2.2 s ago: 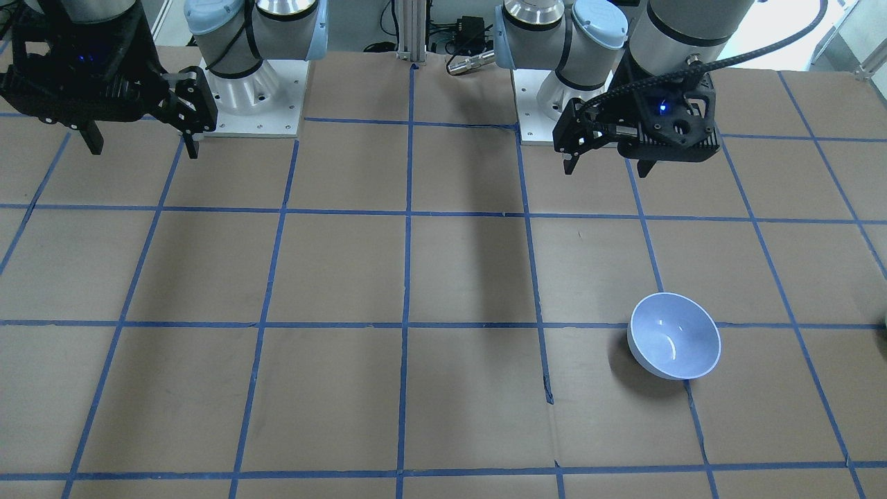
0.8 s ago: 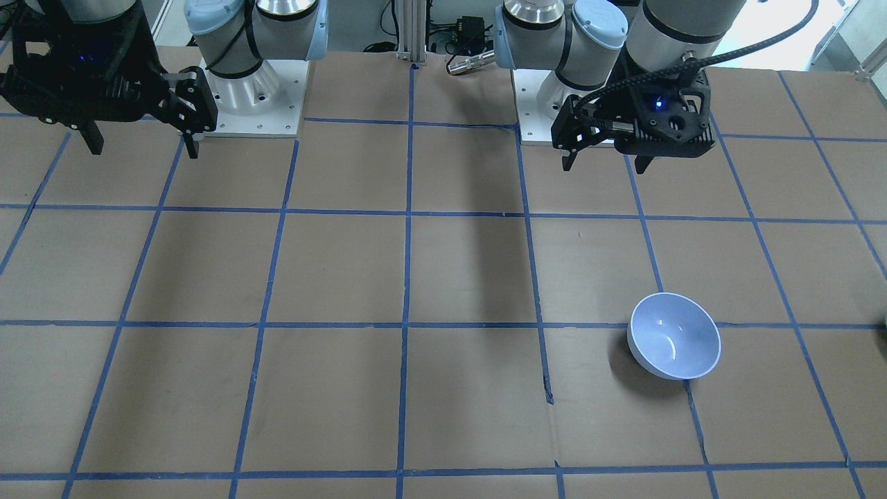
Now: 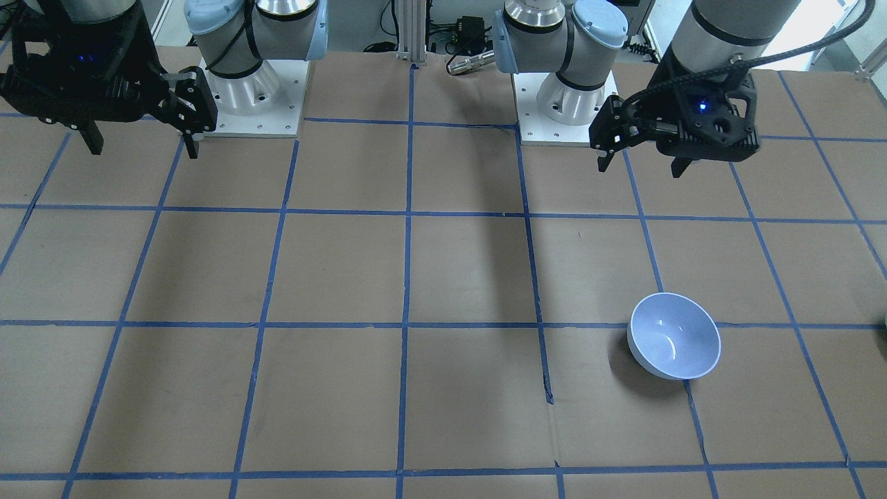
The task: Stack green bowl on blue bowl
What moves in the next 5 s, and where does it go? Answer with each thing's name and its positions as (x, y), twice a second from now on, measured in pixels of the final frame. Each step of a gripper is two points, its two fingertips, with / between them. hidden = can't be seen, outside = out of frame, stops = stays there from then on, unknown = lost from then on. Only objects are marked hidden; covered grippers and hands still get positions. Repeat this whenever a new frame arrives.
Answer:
robot's left gripper: (670, 173)/(603, 168) (747, 182)/(679, 170) (820, 190)/(753, 172) (869, 205)/(805, 177) outside/(846, 194) outside/(884, 199) outside outside outside outside outside

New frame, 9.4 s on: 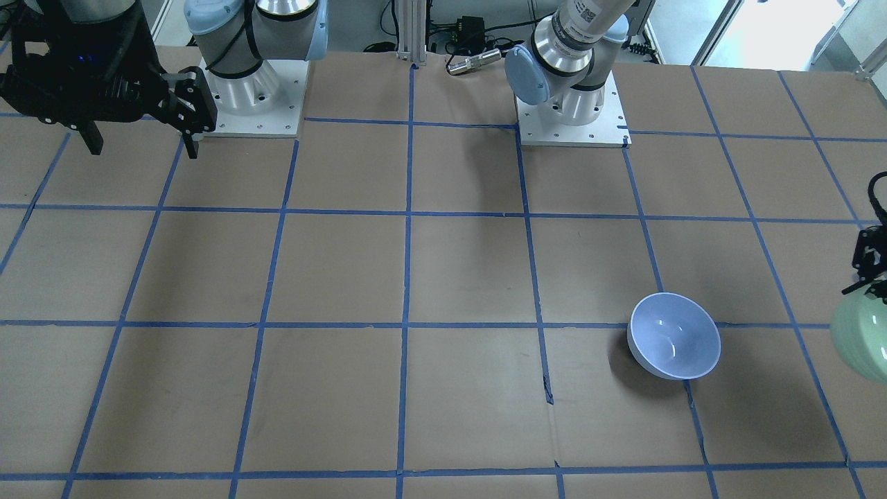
green bowl: (880, 337) (820, 335) (761, 334) (710, 333) (697, 333) (685, 334) stops
robot's left gripper: (851, 297)/(849, 294) (740, 297)/(737, 294) (689, 291)/(687, 289) (673, 295)/(671, 293) (664, 293)/(662, 290) (667, 297)/(647, 275) (695, 305)/(654, 267) (704, 273)/(648, 248) (697, 217)/(633, 209) (660, 192)/(595, 187) (644, 168)/(578, 164)

